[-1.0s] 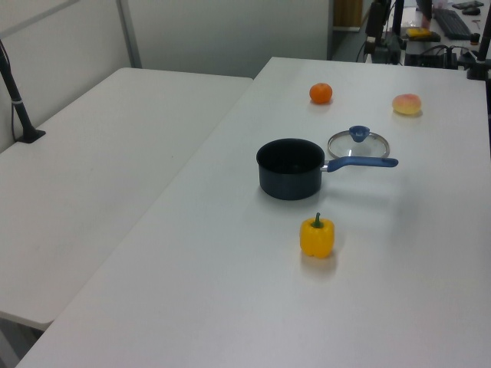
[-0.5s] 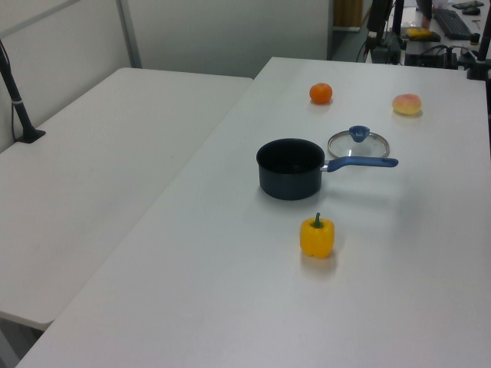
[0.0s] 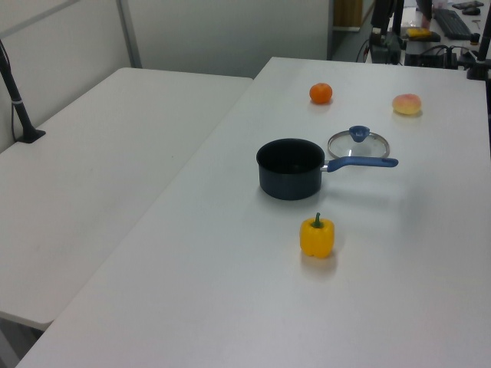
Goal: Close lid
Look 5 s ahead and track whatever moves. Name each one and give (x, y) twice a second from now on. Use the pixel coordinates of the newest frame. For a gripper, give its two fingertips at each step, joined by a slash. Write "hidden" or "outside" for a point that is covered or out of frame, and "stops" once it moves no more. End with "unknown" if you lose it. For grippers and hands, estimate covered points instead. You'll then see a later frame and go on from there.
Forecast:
glass lid with blue knob: (358, 144) (358, 144) (358, 144) (358, 144) (358, 144) (358, 144) (358, 144) (358, 144) (358, 142) (360, 115) (345, 96)
gripper: (381, 35)/(374, 44) (392, 38)/(394, 47) (394, 54)/(394, 66) (382, 82)/(379, 96) (366, 102)/(358, 116) (361, 114)/(353, 130) (361, 122)/(355, 138) (360, 129)/(355, 140) (360, 127)/(355, 139) (363, 98)/(358, 109) (351, 77)/(344, 87)

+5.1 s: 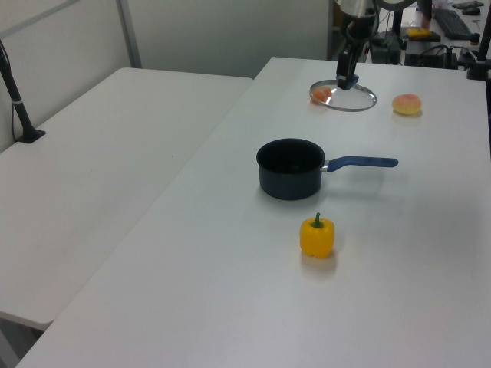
glass lid with blue knob: (343, 94) (323, 109) (303, 132) (295, 144) (293, 150) stops
gripper: (348, 77)/(341, 87) (329, 89)/(320, 99) (308, 115)/(296, 125) (300, 128)/(289, 138) (298, 132)/(287, 144) (297, 133)/(286, 145) (298, 128)/(283, 145) (313, 87)/(296, 102) (367, 42)/(349, 57) (406, 20)/(388, 31) (389, 26)/(379, 38)

